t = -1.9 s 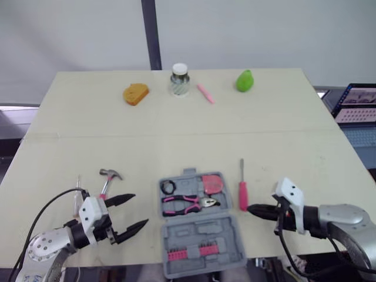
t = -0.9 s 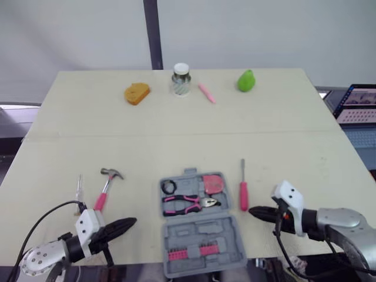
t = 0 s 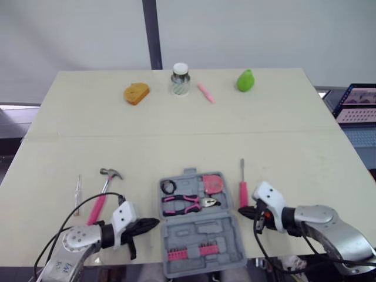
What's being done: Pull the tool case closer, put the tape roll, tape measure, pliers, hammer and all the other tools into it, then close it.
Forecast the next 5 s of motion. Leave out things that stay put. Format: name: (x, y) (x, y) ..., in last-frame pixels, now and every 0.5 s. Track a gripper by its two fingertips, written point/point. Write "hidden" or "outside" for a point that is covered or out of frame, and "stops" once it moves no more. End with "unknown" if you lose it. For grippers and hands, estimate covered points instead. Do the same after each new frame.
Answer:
grey tool case: (201, 223) (201, 223) (201, 219) (200, 216) (200, 214) (201, 211) (201, 208) (201, 205) (200, 203) stops
left gripper: (159, 220)/(159, 221) (164, 220)/(164, 221) (167, 215)/(167, 217) (168, 212)/(168, 214) (168, 210)/(168, 211) (170, 206)/(170, 208) (170, 205)/(170, 206) (170, 201)/(170, 203) (170, 198)/(170, 200) stops
right gripper: (238, 209)/(238, 211) (230, 211)/(230, 212) (227, 210)/(227, 212) (227, 206)/(227, 208) (227, 204)/(227, 206) (228, 202)/(228, 204) (228, 200)/(228, 202) (228, 197)/(228, 199) stops

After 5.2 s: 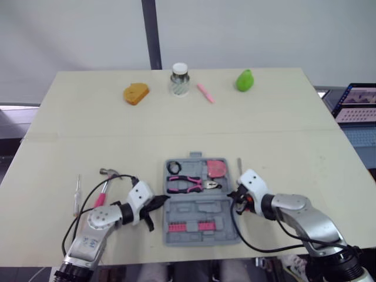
left gripper: (170, 196)/(170, 198) (170, 196)/(170, 198) (168, 196)/(168, 198) (162, 192)/(162, 194) (145, 187)/(146, 189) (124, 210)/(129, 216) (117, 220)/(135, 241) (119, 209)/(140, 226) (78, 203)/(105, 205) (61, 192)/(89, 190) (64, 184)/(92, 181)
right gripper: (227, 194)/(227, 196) (227, 194)/(227, 196) (231, 192)/(231, 194) (241, 184)/(241, 186) (255, 196)/(255, 198) (273, 207)/(270, 211) (278, 216)/(266, 237) (274, 210)/(264, 233) (262, 194)/(255, 224) (253, 195)/(247, 228) (253, 192)/(246, 223)

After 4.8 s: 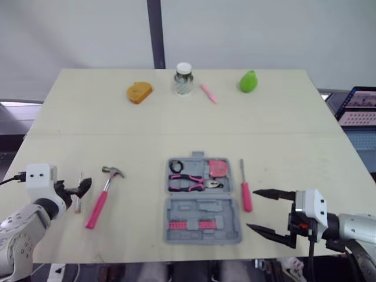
clear voltage tester screwdriver: (79, 193) (80, 192) (81, 191) (81, 191) (81, 190) (81, 183) (137, 188) (168, 193) (182, 196) (195, 200) (196, 202)
left gripper: (63, 181)/(91, 178) (66, 189)/(92, 185) (70, 192)/(95, 189) (76, 190)/(91, 189) (80, 187)/(85, 187) (80, 180)/(86, 182) (138, 186)/(141, 190) (168, 190)/(170, 195) (181, 194)/(183, 199) (194, 197)/(195, 202) (196, 200)/(197, 204)
right gripper: (253, 192)/(246, 224) (254, 192)/(246, 223) (257, 192)/(249, 222) (261, 192)/(252, 222) (264, 193)/(254, 222) (269, 191)/(260, 221) (265, 193)/(257, 225) (266, 192)/(258, 224) (267, 196)/(259, 227) (269, 199)/(260, 230) (270, 198)/(262, 230)

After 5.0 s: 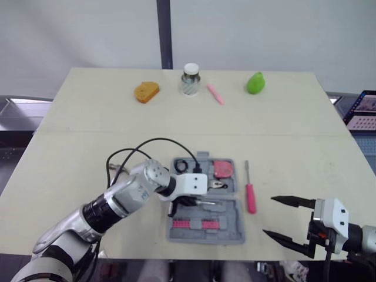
left gripper: (196, 200)/(197, 204) (198, 200)/(198, 205) (200, 200)/(200, 205) (201, 199)/(201, 204) (200, 197)/(200, 202) (200, 197)/(200, 202) (201, 198)/(201, 202) (202, 197)/(202, 202) (201, 194)/(201, 200) (201, 188)/(201, 206) (206, 184)/(206, 189)
right gripper: (270, 198)/(262, 230) (270, 198)/(262, 229) (270, 197)/(261, 228) (279, 198)/(269, 229) (282, 198)/(272, 228) (281, 198)/(271, 229) (281, 200)/(271, 230) (280, 201)/(270, 231) (281, 200)/(270, 230) stops

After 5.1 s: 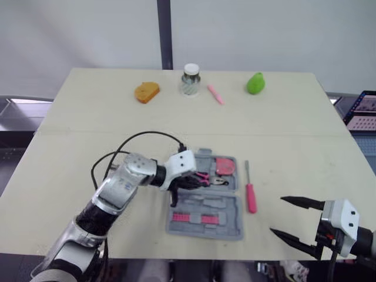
left gripper: (207, 183)/(207, 186) (203, 192)/(203, 193) (201, 194)/(201, 196) (202, 196)/(202, 198) (203, 198)/(203, 200) (201, 192)/(201, 194) (199, 198)/(199, 200) (200, 196)/(200, 198) (201, 195)/(201, 197) stops
right gripper: (280, 198)/(269, 228) (281, 199)/(270, 229) (285, 198)/(273, 227) (285, 198)/(273, 228) (285, 199)/(273, 228) (286, 197)/(273, 226) (286, 196)/(273, 224) (286, 196)/(273, 224) (286, 196)/(273, 224) (287, 197)/(274, 225) (288, 198)/(275, 226)

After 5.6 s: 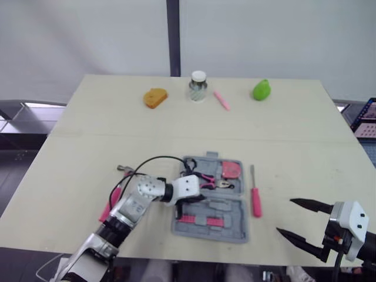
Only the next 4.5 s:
left gripper: (206, 197)/(206, 199) (209, 198)/(209, 200) (209, 199)/(209, 200) (184, 202)/(188, 209) (153, 206)/(162, 221) (121, 210)/(135, 232) (107, 204)/(126, 221) (96, 196)/(120, 204) (88, 189)/(113, 192) (102, 186)/(125, 182)
right gripper: (290, 200)/(276, 227) (289, 198)/(276, 226) (289, 198)/(276, 226) (288, 201)/(275, 228) (287, 204)/(274, 231) (285, 208)/(273, 234) (283, 204)/(273, 233) (279, 199)/(272, 231) (272, 197)/(266, 230) (274, 193)/(266, 225)

